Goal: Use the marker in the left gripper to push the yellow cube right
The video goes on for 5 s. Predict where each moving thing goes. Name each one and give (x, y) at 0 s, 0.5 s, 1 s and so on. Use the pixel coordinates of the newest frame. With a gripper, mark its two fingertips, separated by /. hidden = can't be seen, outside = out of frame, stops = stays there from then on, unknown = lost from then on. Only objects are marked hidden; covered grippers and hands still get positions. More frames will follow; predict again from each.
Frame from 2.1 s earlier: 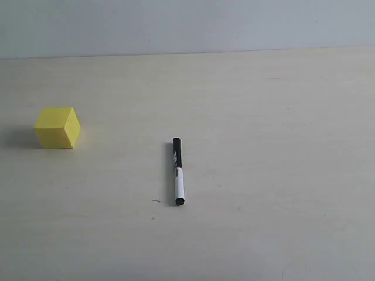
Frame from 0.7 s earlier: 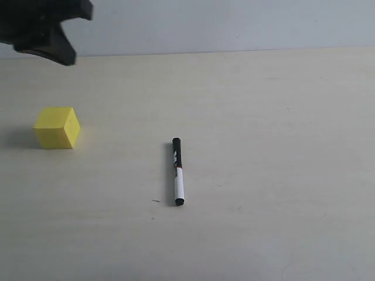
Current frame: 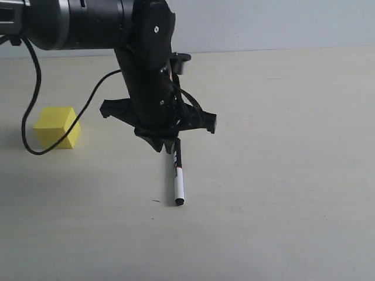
black and white marker: (178, 172) (178, 172) (178, 172) (178, 172) (178, 172) (178, 172) (178, 172) (176, 167) (132, 118) hidden hidden
robot's left gripper: (160, 150)/(171, 152) (163, 172)/(197, 175) (165, 180)/(198, 182) (167, 178)/(200, 179) (164, 179)/(197, 180) (163, 179)/(197, 180) (163, 179)/(196, 180) (168, 187)/(180, 188) (145, 129)/(157, 132) outside outside

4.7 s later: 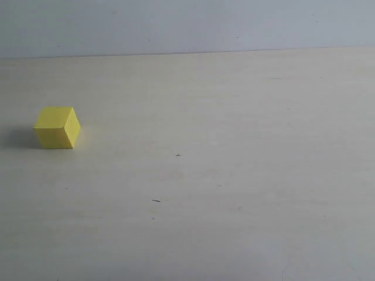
black and white marker: hidden hidden hidden (7, 117) (4, 119) (18, 125) (37, 132) (47, 139) (66, 131) (96, 126) (97, 127)
yellow cube: (57, 128) (57, 128) (57, 128) (57, 128) (57, 128) (79, 128) (97, 128) (109, 128) (128, 124) (149, 120) (153, 120)
robot's left gripper: outside outside outside outside outside (17, 125)/(14, 135) outside (45, 136)/(43, 146) (61, 128)/(61, 138) (72, 127)/(71, 137) (86, 128)/(86, 137)

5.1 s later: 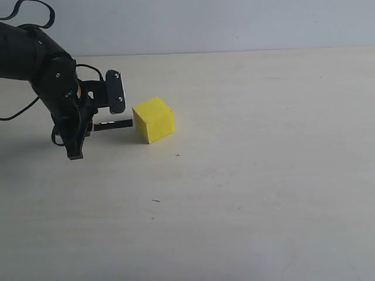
black and white marker: (96, 127) (95, 123) (88, 118) (96, 115) (93, 115) (80, 117) (120, 119) (115, 124) (127, 116) (147, 115) (144, 113)
yellow cube: (154, 120) (154, 120) (163, 117) (165, 116) (165, 116) (165, 116) (172, 116) (192, 115) (199, 110) (201, 109) (214, 109)
robot's left gripper: (85, 128)/(85, 138) (79, 131)/(82, 141) (86, 118)/(89, 128) (82, 117)/(84, 126) (82, 115)/(84, 124) (70, 116)/(71, 126) (107, 116)/(106, 125) (116, 128)/(116, 138) (127, 114)/(128, 124) (132, 119)/(134, 128) (141, 114)/(143, 123)

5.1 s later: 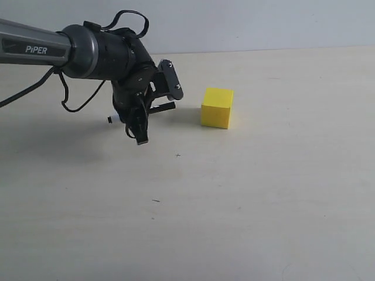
black and white marker: (142, 112) (180, 119) (177, 117) (185, 116) (185, 118) (182, 114) (178, 100) (172, 115) (170, 139) (172, 142) (174, 146)
yellow cube: (217, 108) (230, 109) (231, 109) (235, 108) (237, 107) stops
robot's left gripper: (133, 114)/(136, 123) (165, 121)/(167, 130) (171, 112)/(173, 122) (165, 115)/(168, 124) (173, 120)/(176, 129) (179, 113)/(182, 122) (163, 106)/(169, 114) (163, 129)/(173, 133) (168, 148)/(180, 147) (165, 153)/(176, 153) (170, 154)/(181, 154)

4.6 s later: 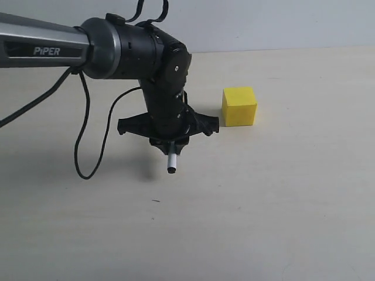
black and white marker: (173, 142) (174, 148) (175, 152) stops
robot's left gripper: (168, 153)/(179, 153) (171, 156)/(182, 156) (171, 164)/(182, 163) (165, 164)/(188, 162) (163, 123)/(177, 125) (186, 102)/(187, 102) (104, 91)/(104, 91) (10, 93)/(10, 93) (2, 97)/(3, 97) outside outside

